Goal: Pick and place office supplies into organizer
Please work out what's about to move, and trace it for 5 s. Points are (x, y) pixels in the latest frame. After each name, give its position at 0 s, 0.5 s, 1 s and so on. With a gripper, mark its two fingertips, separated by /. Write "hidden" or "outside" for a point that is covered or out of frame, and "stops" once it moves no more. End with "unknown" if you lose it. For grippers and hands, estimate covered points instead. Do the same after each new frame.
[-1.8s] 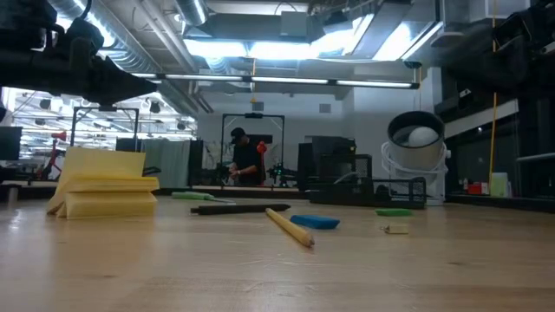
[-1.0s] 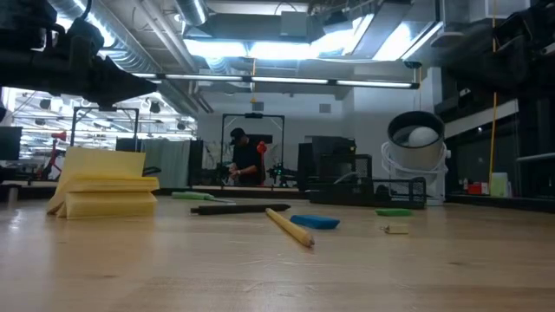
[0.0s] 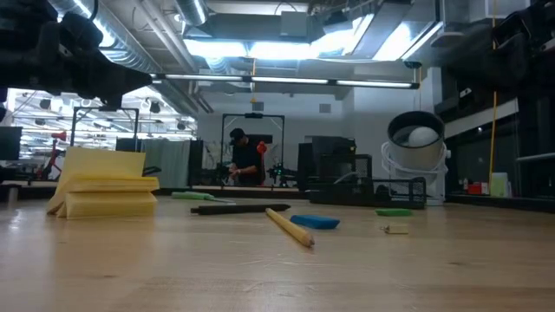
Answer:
robot's left gripper: (151, 81)/(151, 81) (152, 83)/(152, 83) (155, 82)/(155, 82) (162, 89)/(162, 89) (176, 71)/(175, 71) (182, 94)/(182, 94) (182, 96)/(182, 95) (184, 90)/(184, 90) (183, 95)/(182, 93) (183, 99)/(182, 98) (183, 100)/(182, 98)
robot's right gripper: (454, 63)/(449, 67) (454, 66)/(450, 69) (458, 43)/(457, 43) (424, 63)/(423, 63) (398, 62)/(398, 63) (383, 74)/(382, 74) (375, 100)/(374, 100) (370, 126)/(368, 127) (372, 147)/(367, 149) (385, 186)/(376, 185) (389, 193)/(379, 192)

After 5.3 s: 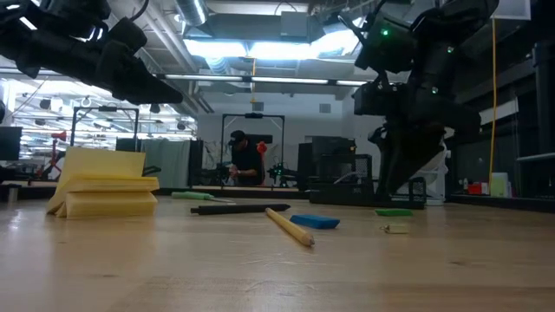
green eraser: (394, 212) (394, 212) (394, 212) (394, 212) (394, 212) (394, 212) (393, 212) (388, 208) (372, 190) (357, 173) (340, 160)
robot's right gripper: (388, 192)/(381, 192) (382, 190)/(374, 189) (374, 187)/(372, 187) (385, 190)/(368, 187) (400, 199)/(382, 195) (408, 230)/(388, 224) (400, 224)/(388, 221) (396, 223)/(389, 221) (385, 211)/(380, 210) (359, 178)/(357, 177) (342, 162)/(342, 161)

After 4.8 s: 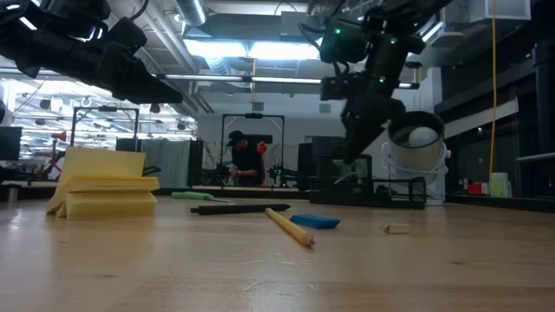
green eraser: (345, 161) (335, 160) (335, 169) (335, 175) (335, 176) hidden hidden hidden hidden hidden hidden
robot's left gripper: (183, 100)/(182, 98) (183, 100)/(182, 98) (183, 100)/(182, 98) (183, 100)/(182, 98) (183, 100)/(182, 98) (183, 100)/(182, 98) (183, 100)/(182, 98) (182, 102)/(183, 100) (175, 115)/(177, 114) (156, 138)/(159, 137) (139, 139)/(145, 138)
robot's right gripper: (345, 163)/(344, 162) (330, 161)/(331, 161) (332, 169)/(334, 168) (333, 177)/(335, 175) (335, 178)/(337, 176) (334, 179)/(337, 176) (330, 175)/(334, 171) (322, 162)/(323, 161) (321, 131)/(322, 131) (308, 112)/(309, 112) (305, 105)/(305, 105)

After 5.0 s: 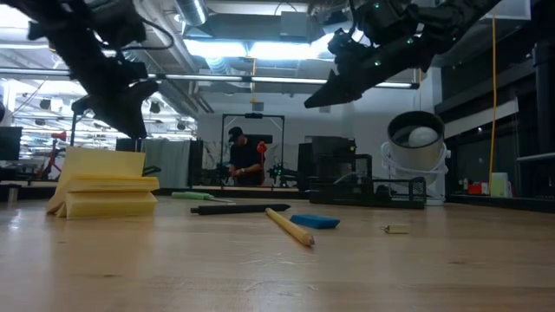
black pen: hidden hidden hidden hidden hidden hidden (142, 194) (160, 176) (187, 137) (208, 113) (227, 106)
robot's left gripper: (139, 139)/(145, 138) (132, 173)/(141, 174) (134, 192)/(144, 192) (137, 196)/(146, 196) (130, 198)/(140, 199) (134, 198)/(137, 199) (137, 198)/(138, 198) (161, 174)/(162, 175) (187, 136)/(188, 136) (205, 114)/(205, 113) (223, 106)/(224, 105)
robot's right gripper: (305, 105)/(305, 105) (307, 109)/(307, 109) (309, 113)/(309, 113) (309, 113)/(309, 114) (309, 114)/(309, 114) (309, 115)/(309, 115) (302, 127)/(302, 128) (299, 116)/(299, 117) (283, 71)/(283, 71) (279, 61)/(277, 58) (278, 58)/(277, 54)

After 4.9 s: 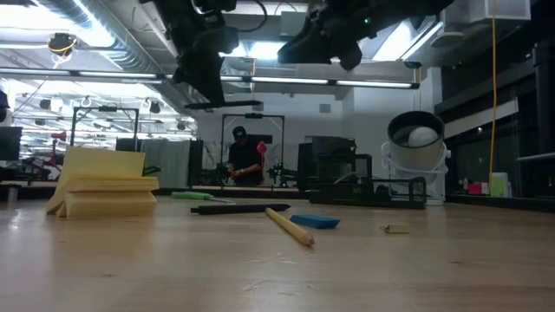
black pen: (224, 105) (241, 108) (251, 103) (251, 100) (251, 100) (252, 99) (255, 100) (269, 105) (283, 93) (293, 97) (304, 95)
robot's left gripper: (220, 106)/(221, 106) (238, 110)/(239, 110) (249, 105)/(250, 104) (251, 101)/(252, 101) (251, 102)/(251, 101) (252, 101)/(252, 100) (251, 99)/(252, 98) (243, 76)/(244, 76) (235, 94)/(237, 94) (232, 107)/(233, 107) (218, 106)/(219, 106)
robot's right gripper: (278, 59)/(277, 55) (270, 72)/(269, 67) (263, 108)/(261, 99) (261, 105)/(260, 96) (262, 105)/(260, 98) (261, 103)/(261, 99) (265, 103)/(265, 101) (280, 113)/(280, 110) (290, 92)/(291, 90) (299, 101)/(300, 100) (301, 105)/(303, 105)

